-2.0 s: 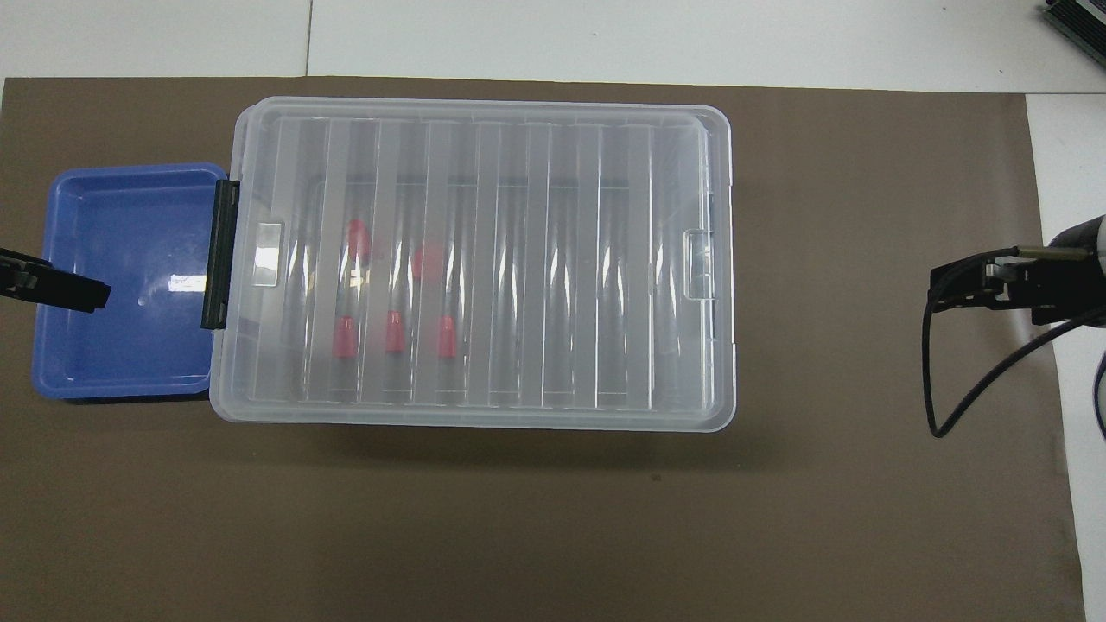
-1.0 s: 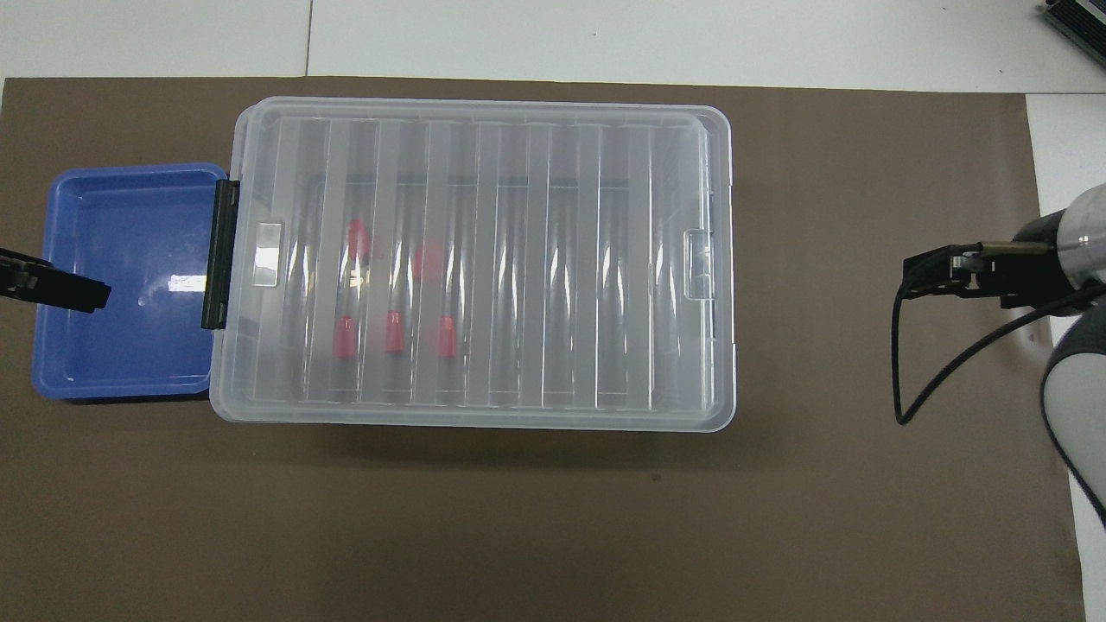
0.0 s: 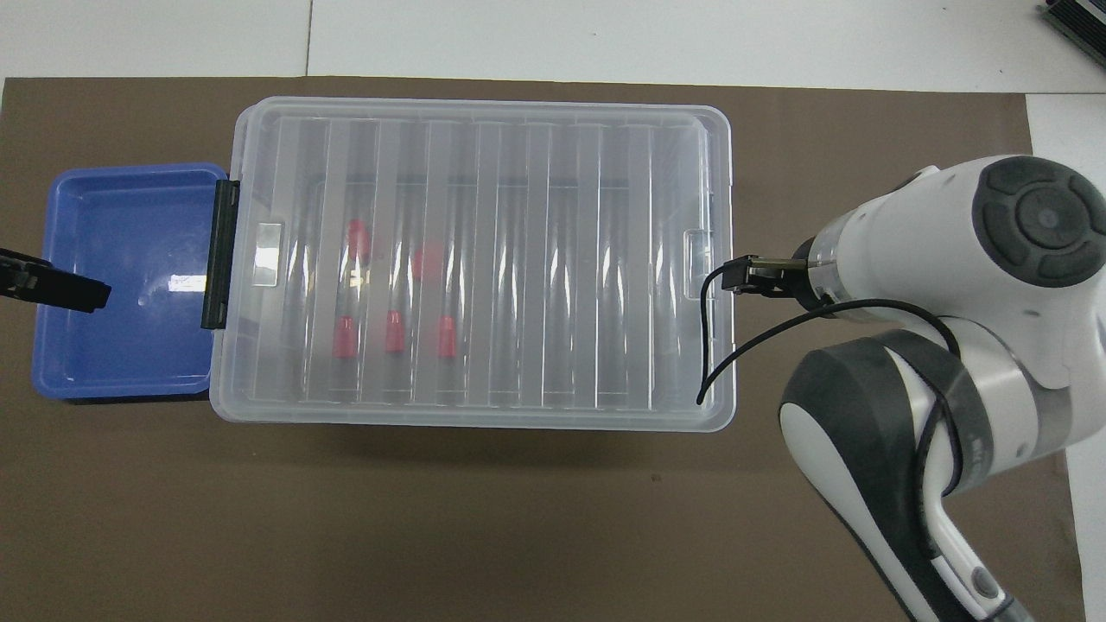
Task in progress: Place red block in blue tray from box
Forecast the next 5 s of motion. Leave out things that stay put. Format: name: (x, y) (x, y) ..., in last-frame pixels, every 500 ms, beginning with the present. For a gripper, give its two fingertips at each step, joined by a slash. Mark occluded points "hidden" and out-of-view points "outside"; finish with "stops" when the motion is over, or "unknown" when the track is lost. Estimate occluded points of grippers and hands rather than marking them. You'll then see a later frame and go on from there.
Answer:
clear plastic box lid: (479, 264) (479, 264) (479, 264) (485, 264) (515, 265) (562, 266) (602, 267) (659, 267) (683, 268) stops
robot's left gripper: (95, 293)/outside (95, 293)/outside (90, 294)/outside (89, 291)/outside (101, 279)/(0, 275) (250, 226)/(164, 259) (332, 206)/(260, 242) (375, 210)/(310, 239) (388, 250)/(328, 276) (396, 249)/(339, 272) (388, 249)/(327, 259)
robot's right gripper: (813, 294)/(736, 285) (789, 292)/(717, 285) (778, 287)/(708, 283) (792, 283)/(722, 283) (834, 273)/(764, 280) (876, 273)/(808, 287) (937, 274)/(873, 299) (974, 270)/(912, 300) (982, 270)/(920, 301) (1002, 288)/(925, 303) (996, 287)/(904, 275)

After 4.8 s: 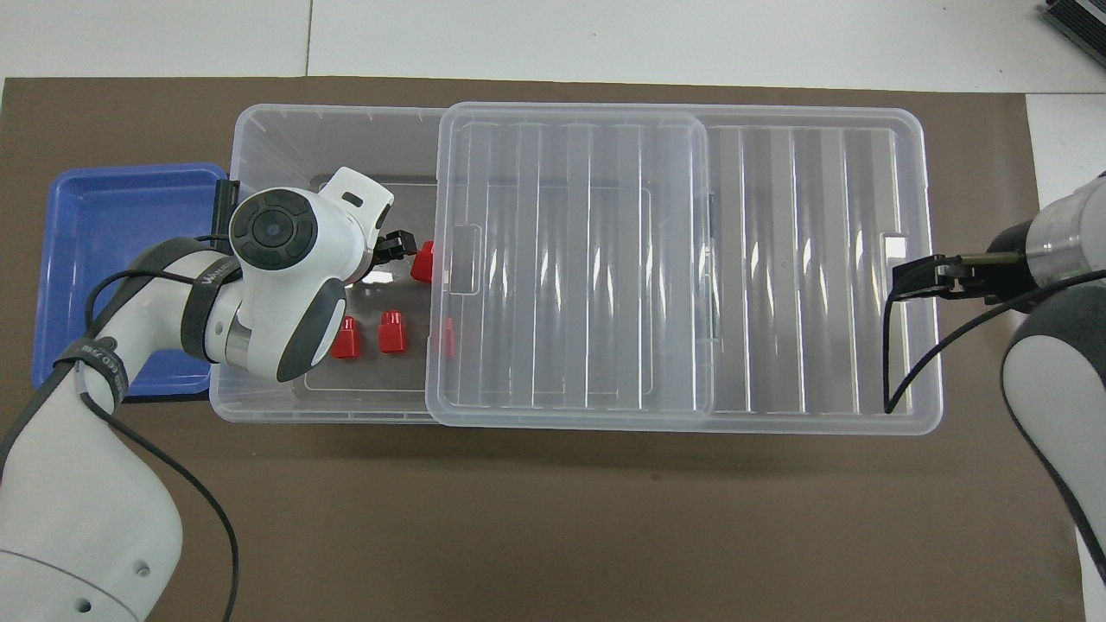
red block: hidden (361, 245) (361, 245) (361, 245) (361, 245) (361, 247) (361, 249) (358, 249) (350, 247) (326, 245) (201, 237)
robot's left gripper: (392, 250)/(332, 263) (391, 243)/(331, 252) (384, 230)/(324, 240) (381, 224)/(322, 234) (384, 223)/(325, 233) (380, 226)/(333, 234) (369, 228)/(347, 231) (368, 229)/(346, 233) (355, 224)/(331, 228) (322, 227)/(295, 234) (219, 215)/(187, 224)
robot's right gripper: (983, 294)/(896, 286) (1038, 292)/(940, 276) (1041, 300)/(942, 284) stops

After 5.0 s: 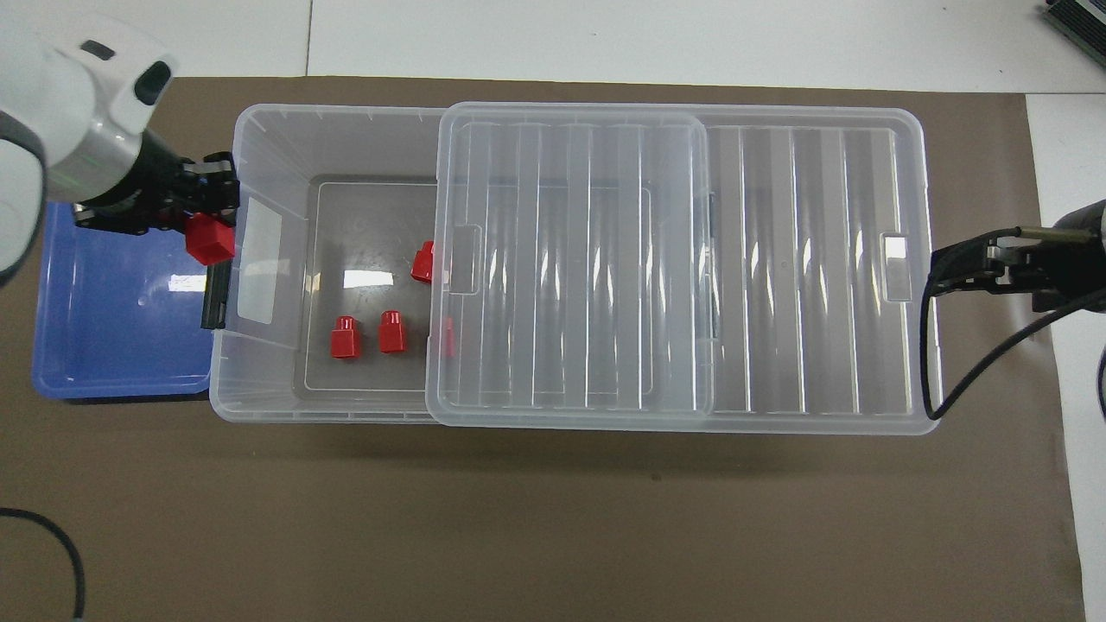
clear plastic box lid: (683, 268) (683, 268) (683, 268) (683, 268) (683, 268) (683, 268) (677, 268) (625, 267) (565, 265) (518, 264) (492, 264)
red block: (209, 238) (96, 220) (12, 209) (73, 235) (136, 263) (151, 267) stops
robot's left gripper: (237, 217)/(205, 227) (9, 185)/outside (21, 185)/outside (89, 216)/(61, 216) (141, 243)/(117, 246) (154, 245)/(130, 249) (159, 245)/(136, 249) (175, 246)/(112, 254) (106, 221)/(29, 229) (153, 228)/(74, 229) (148, 259)/(60, 253)
robot's right gripper: (1037, 300)/(938, 285) (1037, 300)/(938, 285) (1035, 300)/(938, 285) (1008, 262)/(979, 256) (987, 236)/(986, 236) (954, 234)/(954, 234) (926, 233)/(926, 233) (881, 233)/(881, 233) (818, 247)/(817, 247) (769, 257)/(769, 257) (750, 261)/(749, 261)

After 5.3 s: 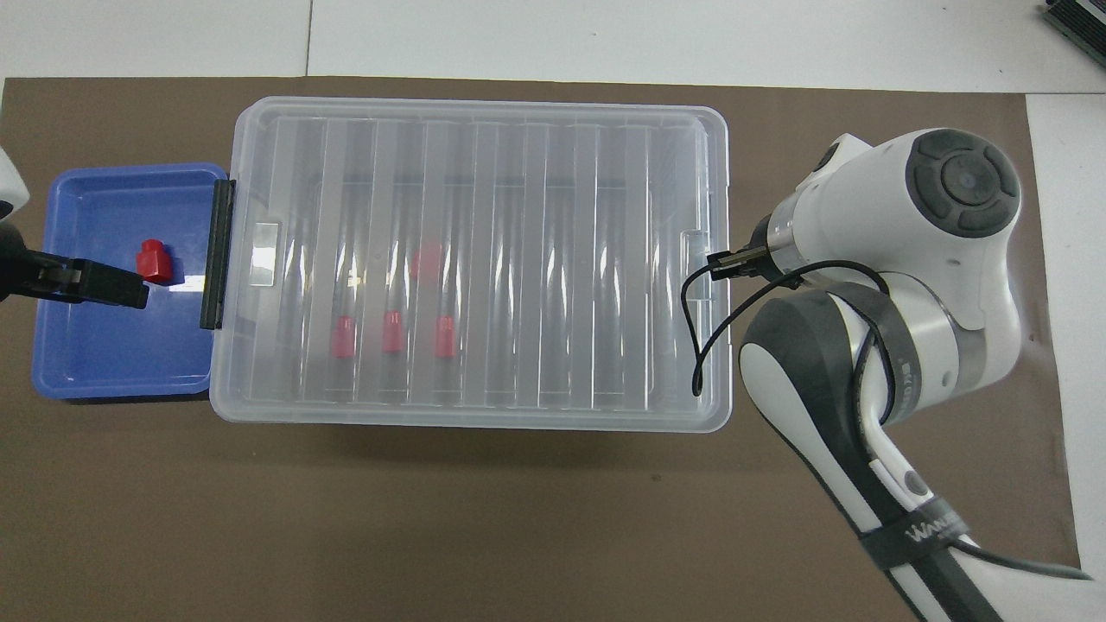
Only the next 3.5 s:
robot's left gripper: (137, 292)/(41, 282) (175, 347)/(80, 328) (157, 351)/(60, 332) (140, 332)/(45, 319) (147, 327)/(50, 312) (128, 309)/(30, 297) (111, 296)/(13, 287) (113, 296)/(15, 287)
robot's right gripper: (736, 265)/(735, 265) (734, 263)/(733, 263) (794, 252)/(793, 252) (874, 273)/(866, 273) (1018, 293)/(939, 286) (1058, 286)/(961, 276) (1063, 291)/(965, 281) (1061, 300)/(963, 290)

